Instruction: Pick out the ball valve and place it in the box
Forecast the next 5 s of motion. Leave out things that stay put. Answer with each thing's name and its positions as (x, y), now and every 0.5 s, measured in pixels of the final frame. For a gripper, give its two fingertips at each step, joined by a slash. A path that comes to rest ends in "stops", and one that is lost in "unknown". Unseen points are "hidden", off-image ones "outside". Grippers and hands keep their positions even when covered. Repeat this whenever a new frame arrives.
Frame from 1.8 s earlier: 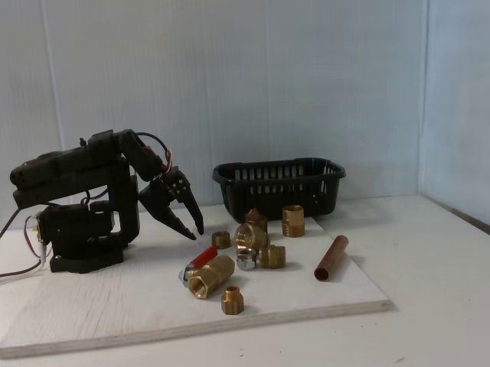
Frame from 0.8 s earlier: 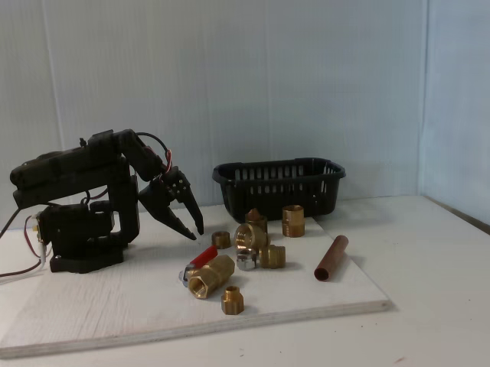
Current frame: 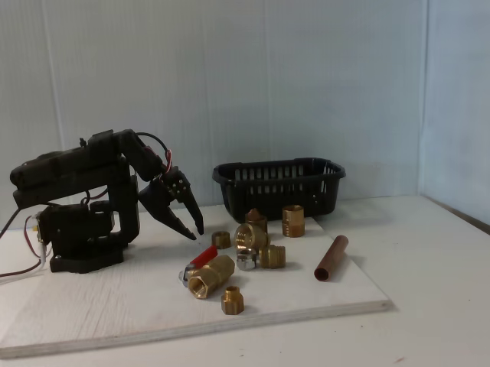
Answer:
gripper: (196, 240)/(198, 239) (202, 203)/(204, 202) (208, 139)/(209, 137) (225, 139)/(226, 136) (229, 175)/(231, 173) (198, 200)/(200, 200) (194, 206)/(201, 207) (188, 205)/(229, 214) (185, 225)/(227, 236) (181, 235)/(229, 244) (172, 242)/(221, 251)

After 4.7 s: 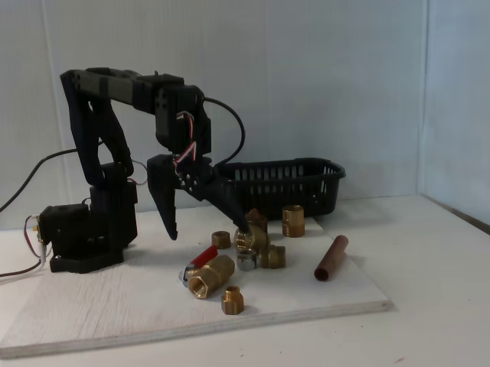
gripper: (176, 238)/(225, 247) (170, 243)/(224, 252) (169, 262)/(229, 270) (174, 267)/(235, 272) (172, 269)/(232, 275) (174, 270)/(235, 275) (172, 271)/(232, 277) (174, 276)/(235, 279) (174, 276)/(234, 280) (174, 277)/(232, 280) (177, 282)/(219, 283)

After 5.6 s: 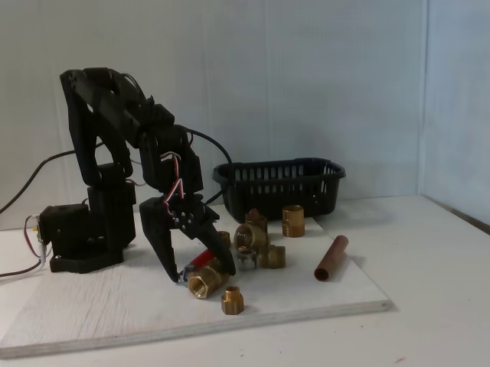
brass ball valve with red handle: (207, 273) (207, 273) (217, 272) (216, 274) stops
gripper: (177, 282)/(215, 284) (177, 282)/(215, 284) (182, 281)/(209, 281) (182, 281)/(208, 281) (176, 281)/(224, 284) (172, 268)/(221, 271) (176, 269)/(226, 273) (183, 273)/(233, 287) (185, 279)/(234, 298) (187, 278)/(239, 289) (189, 279)/(231, 287)

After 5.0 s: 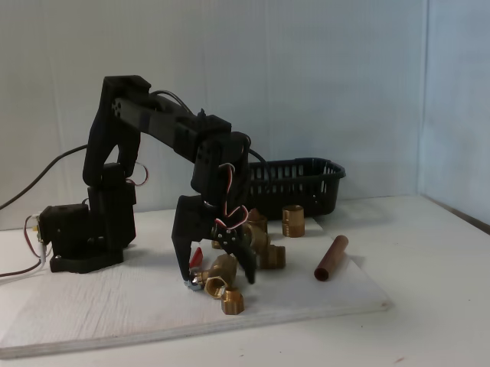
brass ball valve with red handle: (213, 275) (213, 275) (213, 275) (213, 275) (213, 275) (213, 275) (213, 275) (212, 275) (206, 275) (205, 261) (205, 238)
gripper: (189, 279)/(231, 287) (196, 278)/(231, 283) (197, 281)/(232, 285) (194, 293)/(230, 296) (190, 286)/(226, 288) (197, 290)/(233, 291) (196, 294)/(232, 295) (198, 293)/(216, 293) (198, 292)/(212, 293) (198, 292)/(211, 292) (199, 258)/(211, 259)

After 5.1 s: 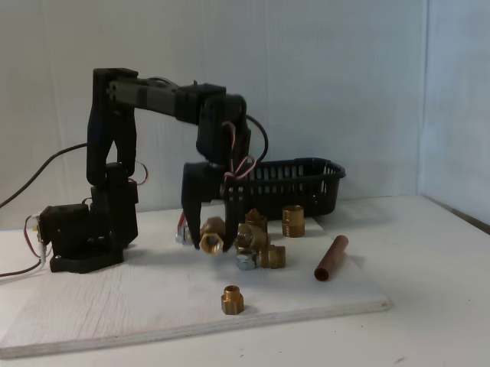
brass ball valve with red handle: (204, 233) (224, 213) (242, 185) (261, 157) (277, 134) (283, 131) (285, 129) (287, 128) (283, 138) (278, 150) (273, 163)
gripper: (200, 247)/(212, 248) (220, 225)/(232, 226) (251, 200)/(262, 199) (276, 165)/(286, 162) (276, 145)/(285, 142) (276, 144)/(284, 143) (275, 143)/(280, 142) (274, 141)/(278, 142) (273, 153)/(277, 154) (266, 164)/(270, 165) (257, 171)/(260, 172)

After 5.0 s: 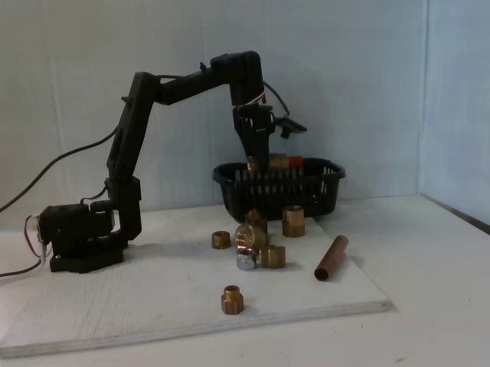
brass ball valve with red handle: (273, 163) (273, 158) (270, 159) (267, 168) (270, 176) (275, 184) (277, 197) (277, 202) stops
gripper: (257, 171)/(260, 172) (251, 167)/(255, 168) (256, 171)/(260, 173) (253, 175)/(257, 177) (252, 185)/(255, 187) (256, 194)/(259, 196) (257, 199)/(260, 201) (258, 197)/(266, 203) (267, 173)/(280, 177) (270, 113)/(270, 113) (236, 61)/(236, 61)

